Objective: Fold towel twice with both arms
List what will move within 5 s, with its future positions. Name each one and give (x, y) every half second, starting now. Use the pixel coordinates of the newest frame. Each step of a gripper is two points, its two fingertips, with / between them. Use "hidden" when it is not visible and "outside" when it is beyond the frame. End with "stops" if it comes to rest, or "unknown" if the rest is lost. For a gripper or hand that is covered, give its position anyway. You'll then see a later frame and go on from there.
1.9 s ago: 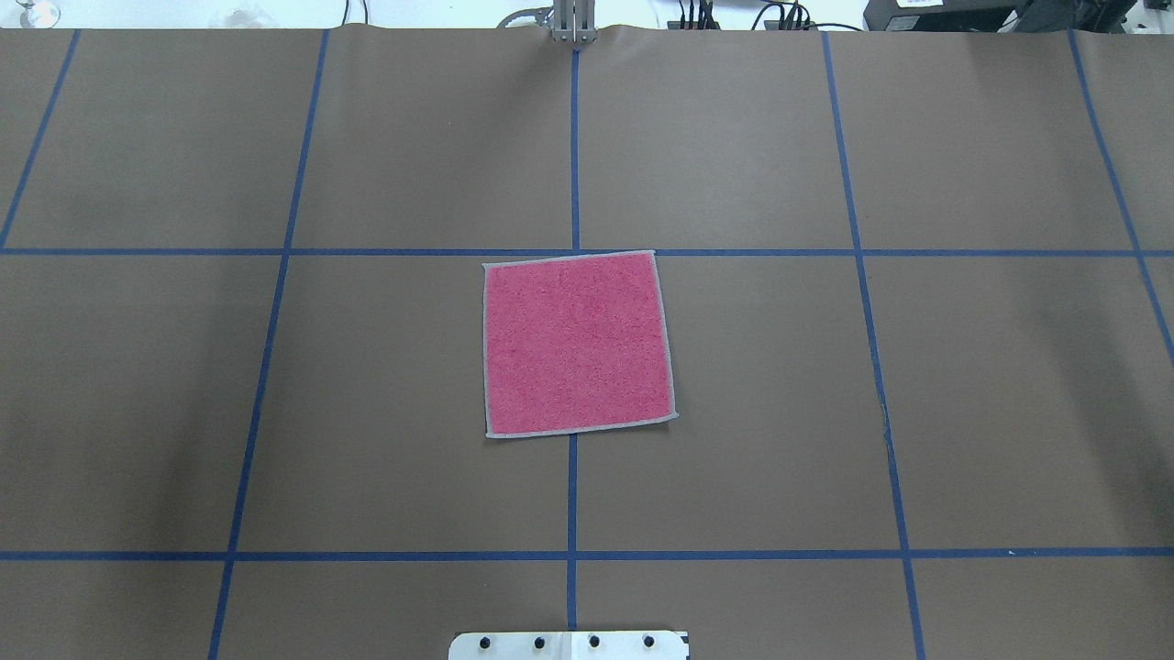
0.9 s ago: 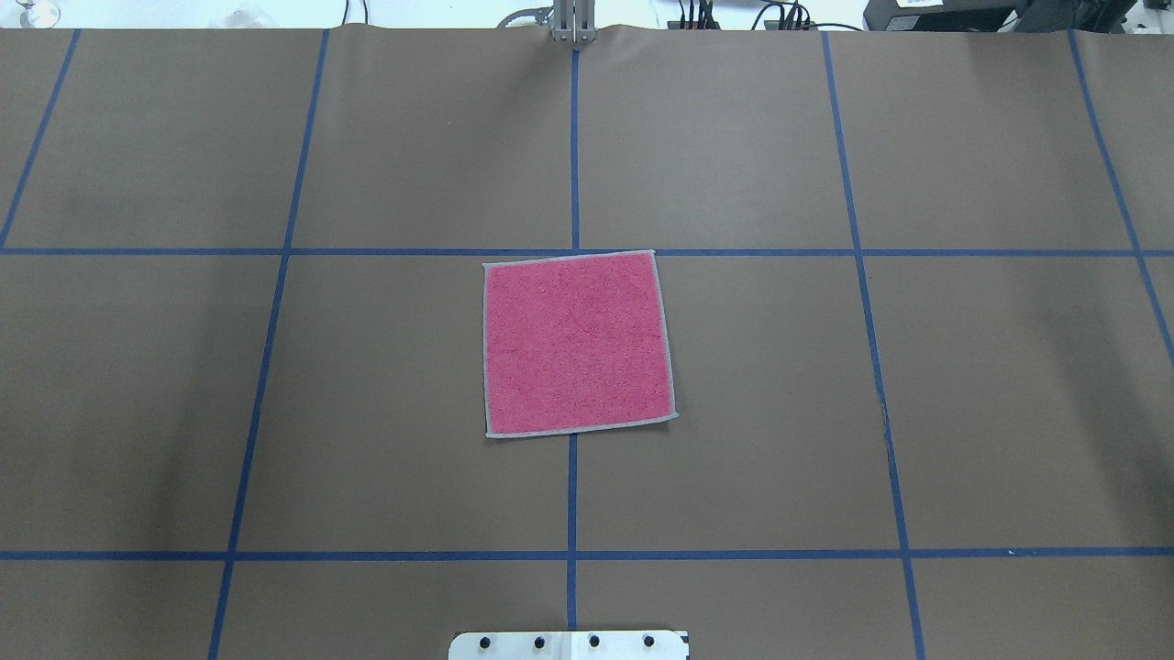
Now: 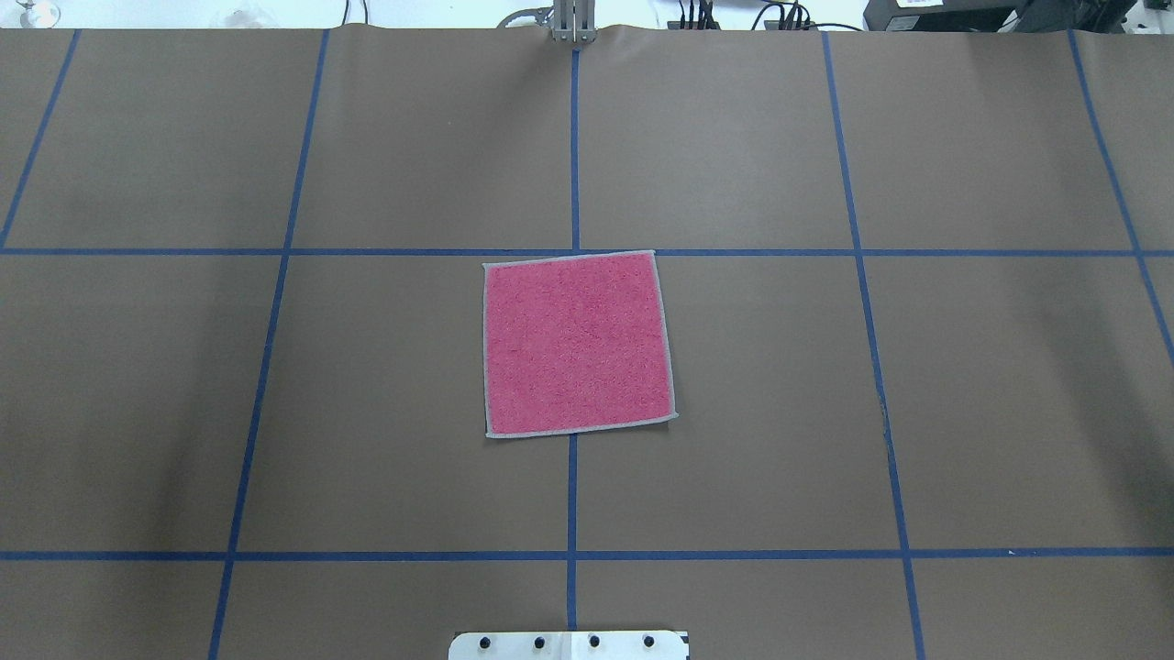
robot's left gripper: outside outside outside outside outside outside (71, 261)/(133, 232) (202, 305)/(263, 266) (232, 311)/(293, 270) stops
robot's right gripper: outside outside (1091, 295)/(1153, 298) (905, 311)/(969, 327) (777, 345)/(841, 370) (676, 381)/(736, 416) (648, 394)/(700, 435) (650, 400)/(694, 436) (658, 406)/(687, 430) (660, 407)/(686, 428) (668, 413)/(677, 421)

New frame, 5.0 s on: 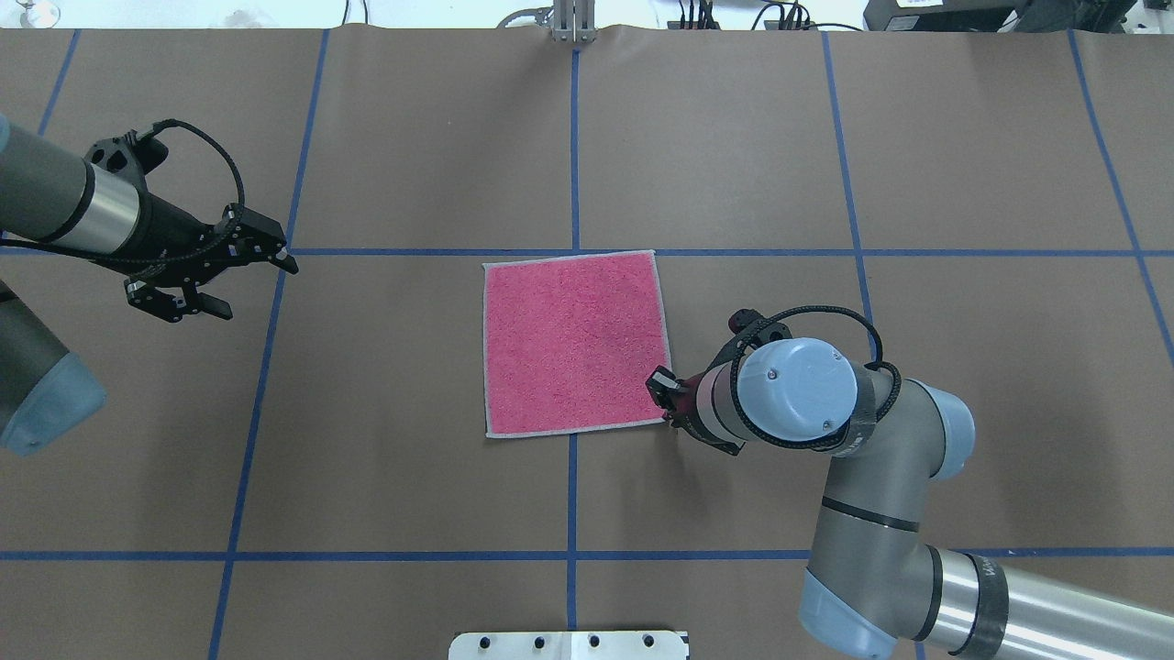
robot's left gripper: (232, 312)/(293, 270) (233, 312)/(294, 270) (274, 316)/(332, 271) (357, 382)/(413, 337) (413, 437)/(471, 395) (452, 468)/(510, 430) (463, 470)/(519, 435) (471, 464)/(518, 436) (482, 457)/(517, 436) (488, 454)/(518, 436) (491, 449)/(514, 435)
robot's right gripper: (668, 413)/(677, 421) (672, 415)/(673, 415) (675, 411)/(675, 412) (678, 421)/(679, 422) (683, 436)/(684, 437) stops

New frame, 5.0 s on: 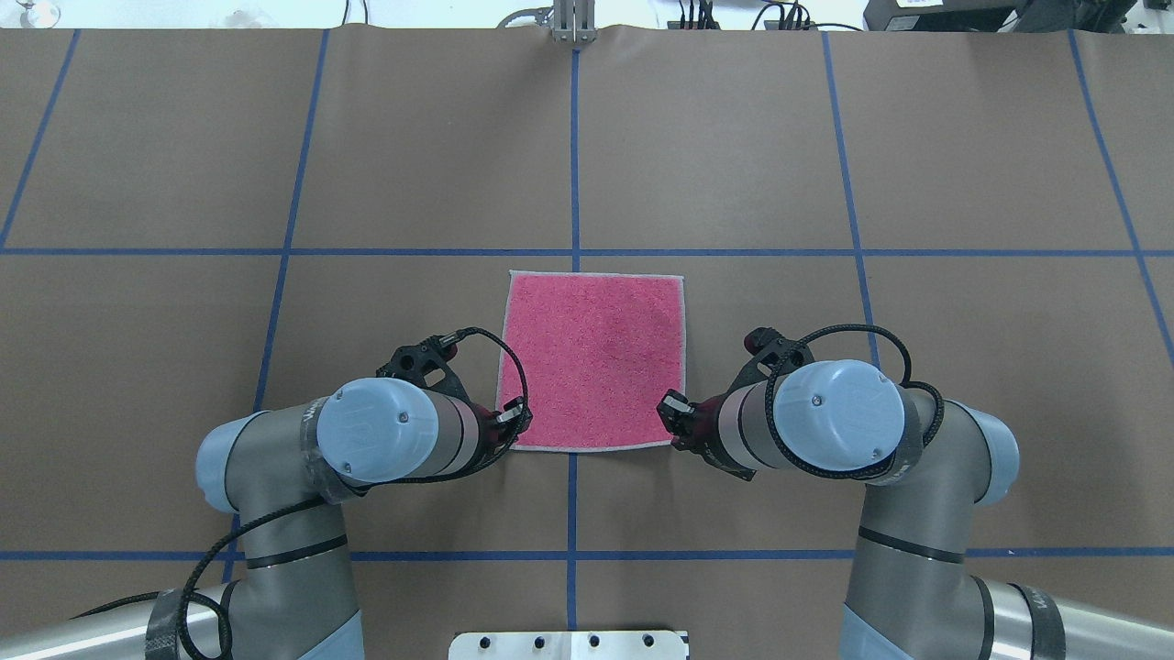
robot's left gripper: (491, 449)/(514, 435) (493, 446)/(511, 435) (500, 441)/(506, 438) (505, 438)/(505, 438) (508, 438)/(508, 438) (511, 444)/(511, 444) (514, 452)/(514, 452) (521, 458)/(521, 458) (507, 398)/(507, 398) (510, 349)/(510, 349) (509, 314)/(509, 314)
robot's right gripper: (679, 441)/(679, 441) (678, 441)/(678, 441) (678, 441)/(678, 441) (678, 441)/(678, 441) (679, 441)/(680, 442) (674, 451)/(674, 452) (675, 460)/(675, 461) (678, 469)/(679, 469) (674, 404)/(674, 404) (684, 362)/(684, 362) (678, 337)/(678, 337)

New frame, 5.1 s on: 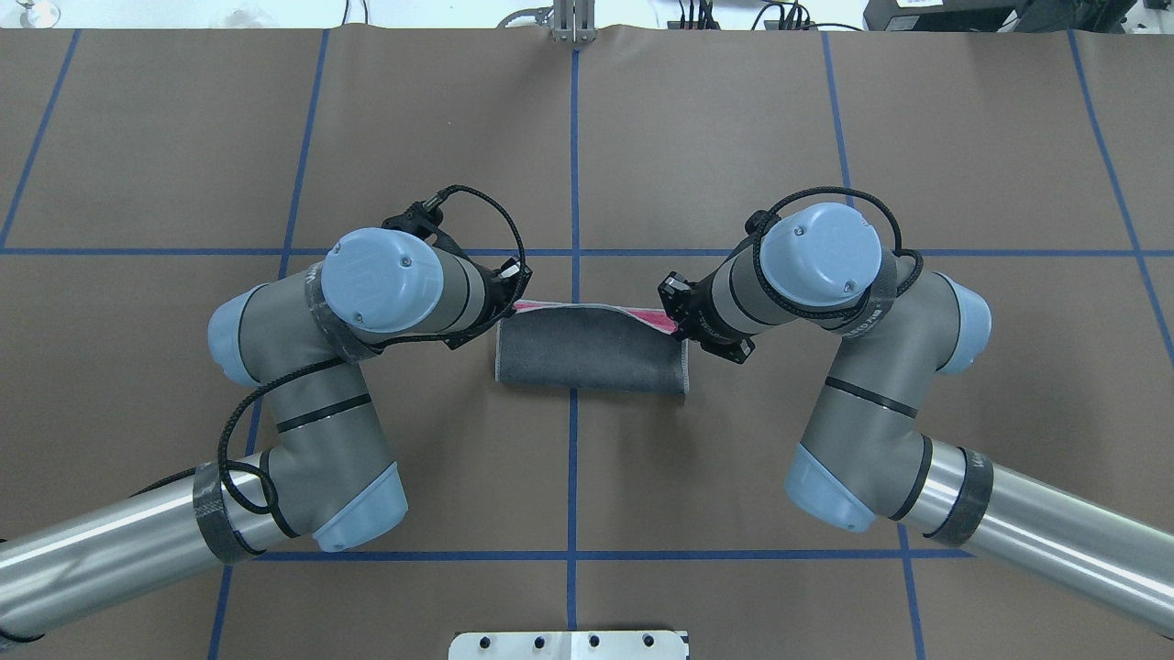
robot's left gripper: (508, 307)/(508, 307) (508, 298)/(508, 298) (513, 297)/(513, 297) (514, 297)/(515, 297) (502, 306)/(528, 281) (496, 306)/(541, 262) stops
robot's right gripper: (680, 333)/(680, 334) (682, 332)/(683, 332) (682, 331)/(683, 332) (681, 325)/(681, 325) (674, 318)/(687, 330) (651, 296)/(700, 340) (660, 303)/(695, 360) (667, 333)/(681, 376) (666, 357)/(678, 393) (666, 370)/(677, 402) (667, 383)/(677, 410)

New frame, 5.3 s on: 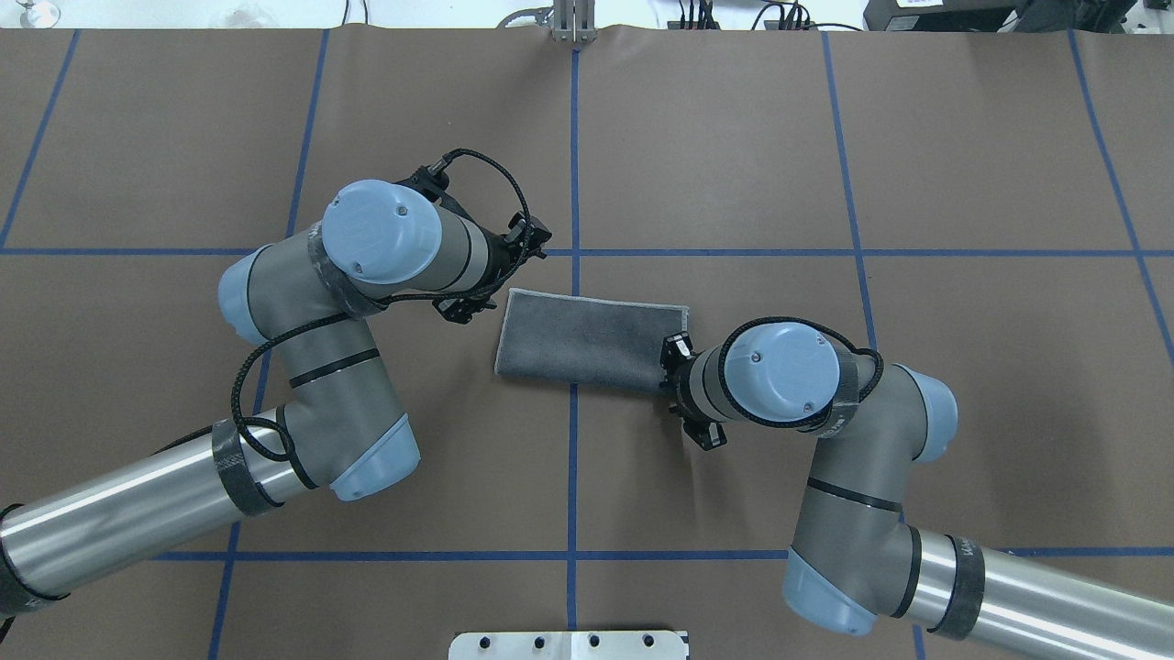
pink and grey towel: (593, 341) (593, 343) (591, 346) (595, 377) (599, 414) (600, 416) (600, 416) (601, 416) (600, 411) (592, 393) (582, 354)
robot's left gripper: (493, 300)/(539, 254) (493, 300)/(539, 254) (494, 299)/(540, 253) (495, 299)/(541, 252) (486, 325)/(533, 279) (498, 379)/(540, 342) (506, 387)/(535, 362) (515, 380)/(525, 371) (522, 368)/(523, 367) (521, 318)/(522, 318) (550, 262)/(550, 262)
robot's right gripper: (670, 395)/(672, 402) (669, 398)/(669, 398) (665, 399)/(665, 399) (649, 460)/(649, 460) (623, 504)/(623, 504) (629, 429)/(646, 466) (641, 389)/(674, 458) (643, 390)/(677, 460) (644, 390)/(678, 460) (648, 380)/(681, 449) (656, 370)/(689, 440)

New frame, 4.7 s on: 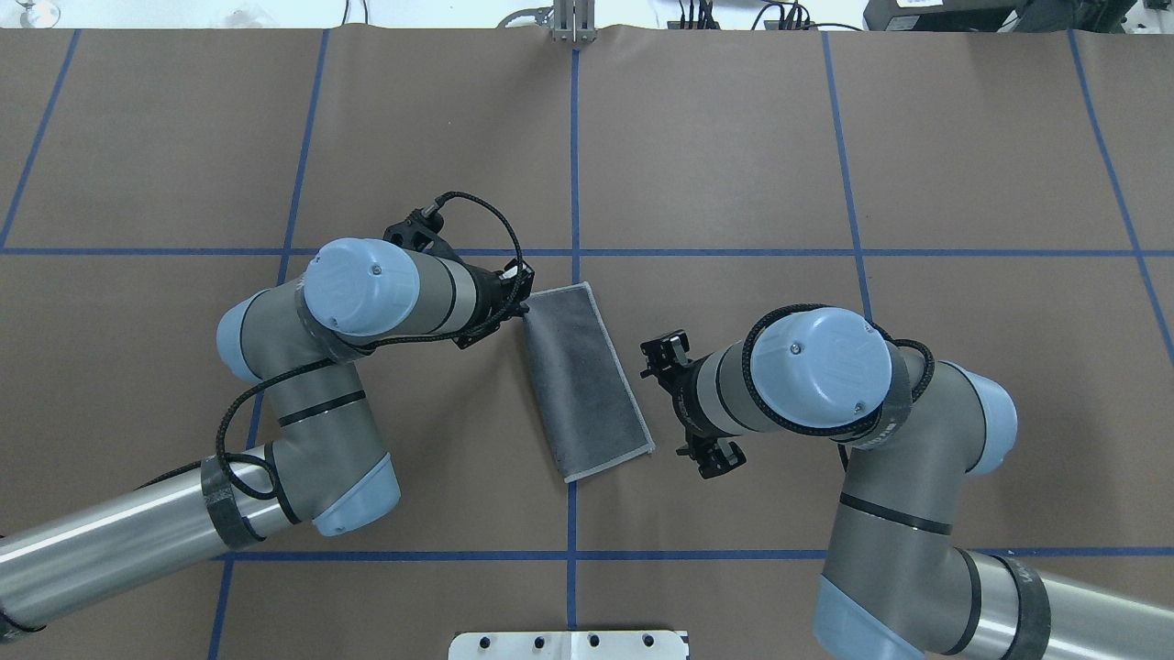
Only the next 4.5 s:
pink and grey towel: (585, 381) (578, 329) (577, 321) stops
robot's left gripper: (531, 290)/(531, 289) (556, 244)/(557, 244) (553, 223)/(564, 212) (534, 235)/(576, 190) (484, 283)/(522, 241) (498, 366)/(534, 326) (515, 398)/(539, 373) (521, 406)/(544, 383) (523, 408)/(546, 386) (532, 400)/(540, 393)
robot's right gripper: (653, 374)/(686, 444) (659, 370)/(691, 440) (664, 371)/(696, 440) (666, 361)/(698, 429) (677, 331)/(710, 399) (690, 310)/(725, 375) stops

